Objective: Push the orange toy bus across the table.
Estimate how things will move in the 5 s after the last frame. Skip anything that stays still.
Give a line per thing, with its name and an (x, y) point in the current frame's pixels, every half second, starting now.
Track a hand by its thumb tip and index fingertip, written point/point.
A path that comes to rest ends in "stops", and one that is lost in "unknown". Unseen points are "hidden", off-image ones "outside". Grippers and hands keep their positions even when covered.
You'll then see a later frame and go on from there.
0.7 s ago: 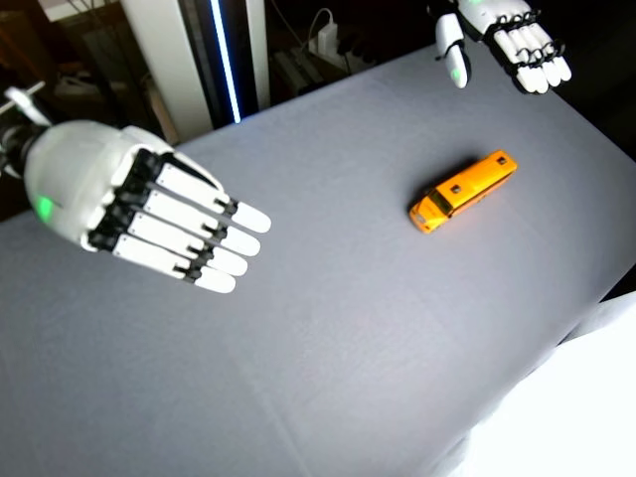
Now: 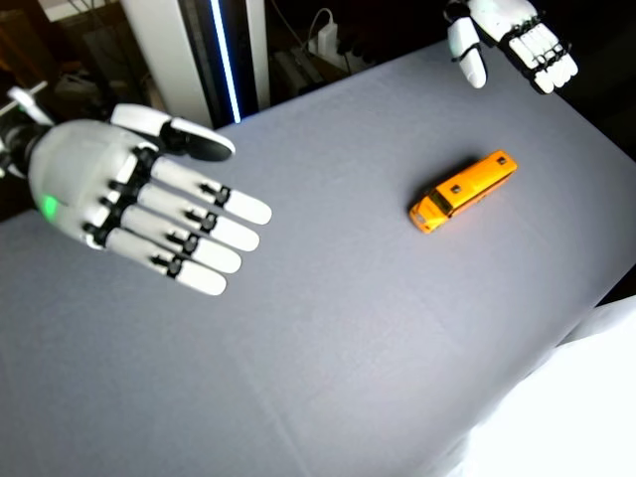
orange toy bus: (463, 191) (463, 191) (463, 191) (463, 191) (444, 202) (415, 220) (371, 249) (328, 275) (288, 300) (257, 318) (237, 331)
left robot hand: (231, 151)/(267, 216) (236, 152)/(277, 212) (239, 153)/(282, 210) (240, 153)/(283, 210) (238, 153)/(282, 210) (237, 155)/(280, 212) (236, 157)/(277, 214) (231, 151)/(272, 202) (227, 143)/(266, 192) stops
right robot hand: (479, 84)/(548, 90) (470, 112)/(532, 127) (464, 131)/(522, 151) (462, 137)/(520, 157) (446, 150)/(502, 175) (439, 150)/(498, 176) (443, 126)/(513, 146) (441, 92)/(523, 103) (440, 72)/(528, 72) (442, 75)/(527, 66) (444, 78)/(530, 70)

